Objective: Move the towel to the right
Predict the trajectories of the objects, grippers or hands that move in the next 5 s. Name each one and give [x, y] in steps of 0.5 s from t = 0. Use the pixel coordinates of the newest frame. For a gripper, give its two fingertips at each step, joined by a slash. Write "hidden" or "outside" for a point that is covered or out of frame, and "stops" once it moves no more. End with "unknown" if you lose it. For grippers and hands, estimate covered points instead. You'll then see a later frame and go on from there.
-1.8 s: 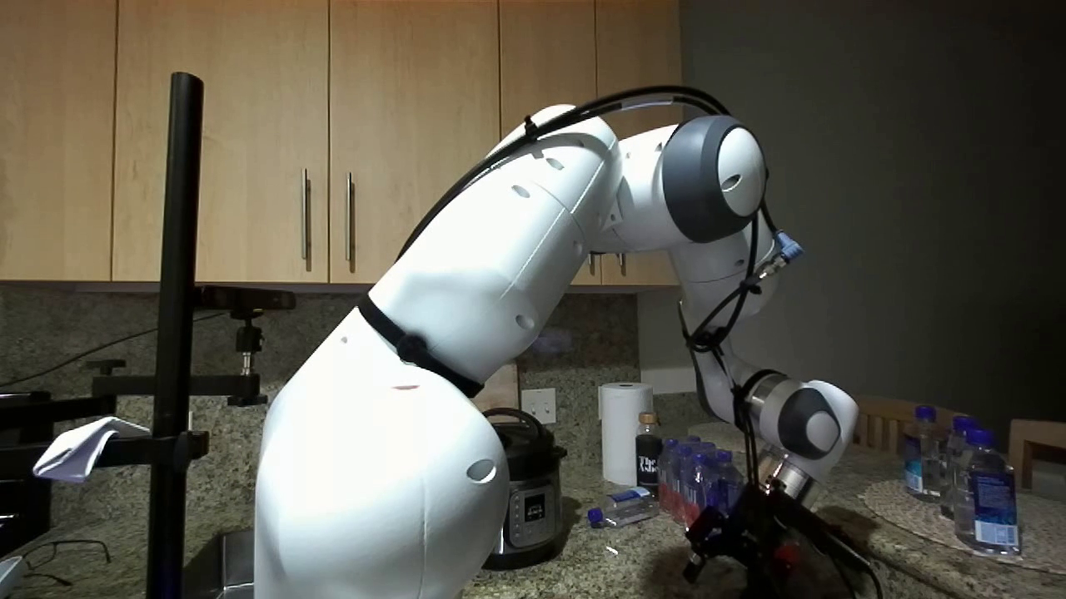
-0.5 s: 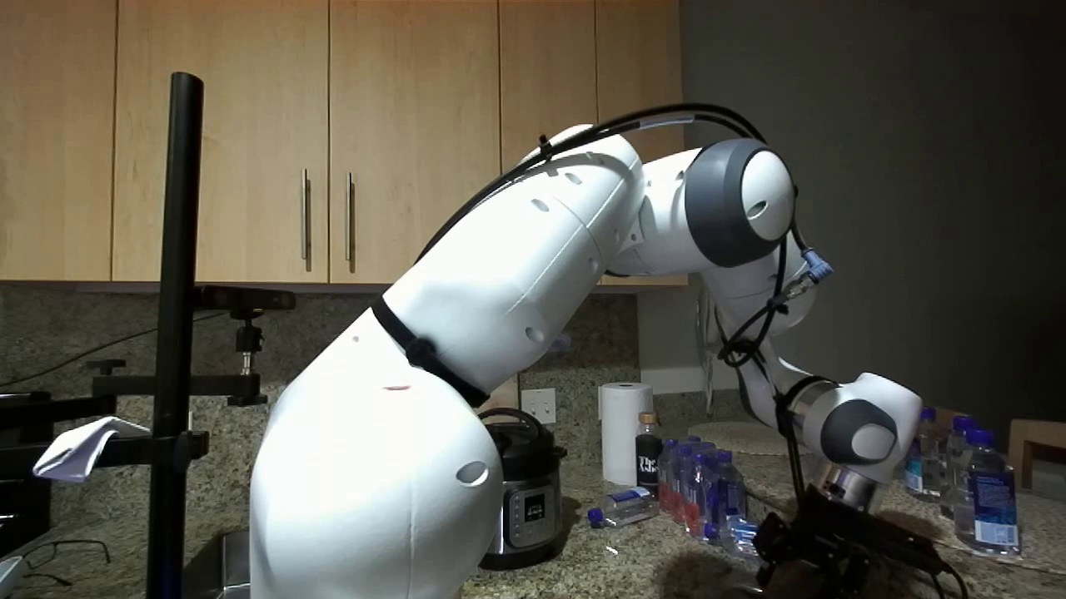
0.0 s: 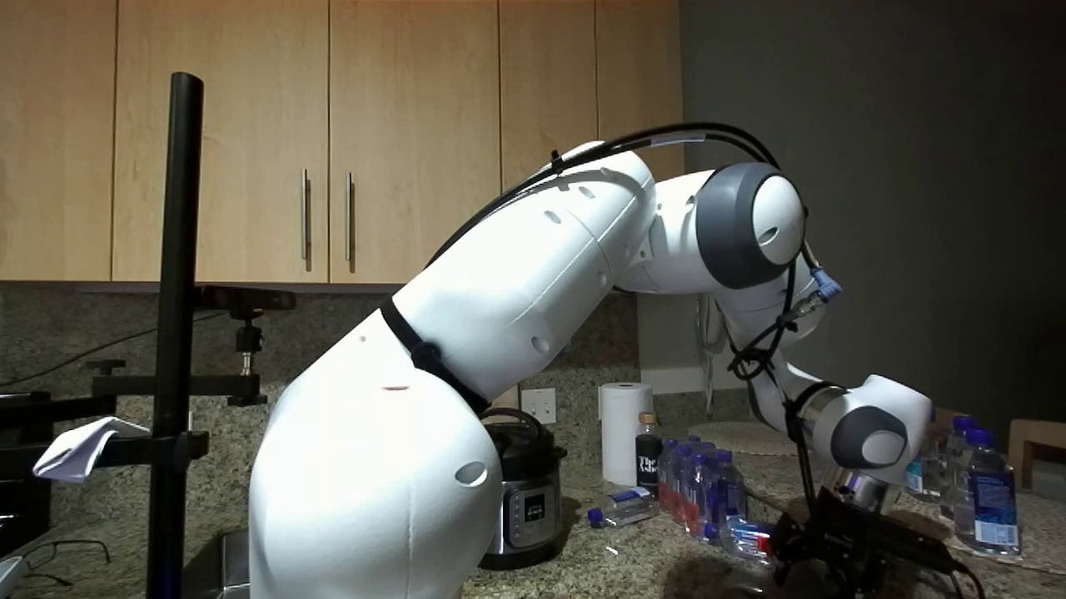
gripper: outside/[779, 583] outside/[810, 579] outside/[828, 586] outside outside outside outside outside outside outside outside

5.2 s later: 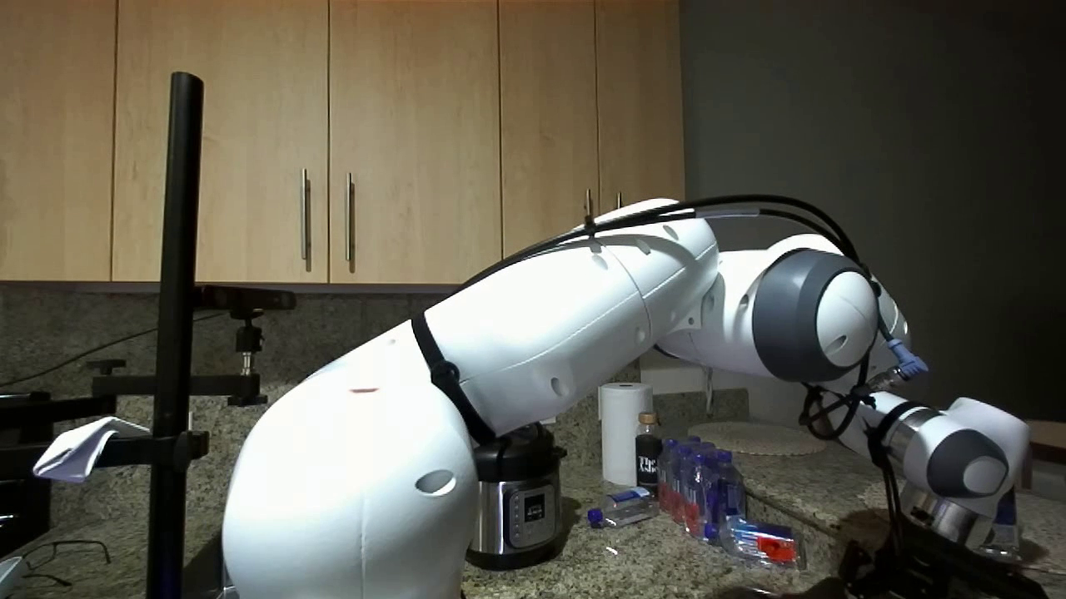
gripper: outside outside outside/[831, 585] outside/[813, 574] [863, 589]/[806, 555] [872, 578]/[813, 546] outside/[808, 567] outside/[796, 586] outside/[816, 593] outside outside

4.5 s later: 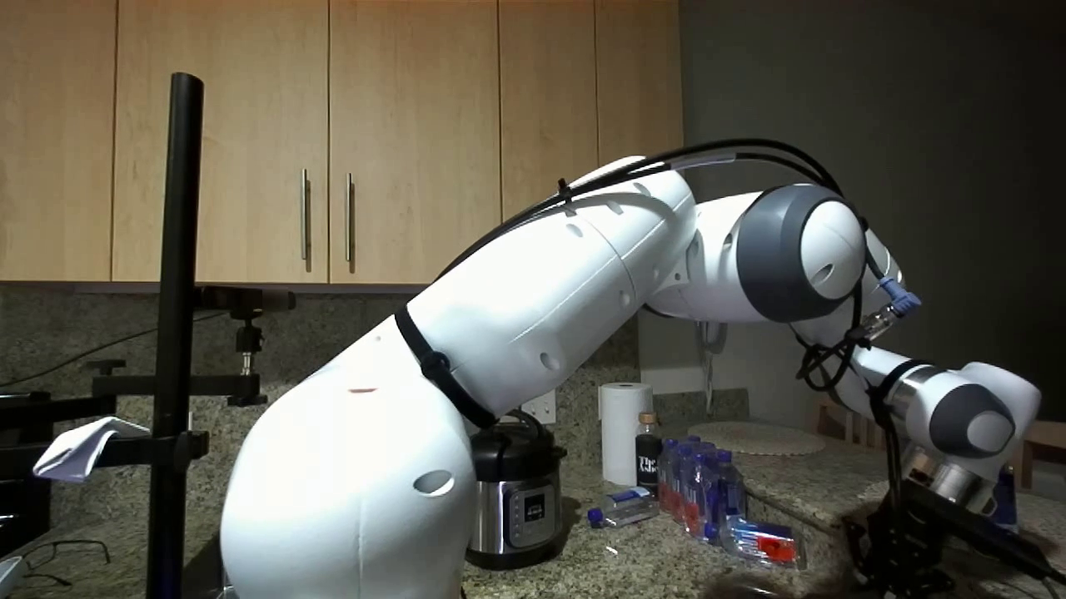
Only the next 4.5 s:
gripper: outside outside outside outside outside outside/[1005, 597] outside/[974, 529] [1014, 508]/[919, 500] [907, 511]/[823, 507] [883, 507]/[800, 504]

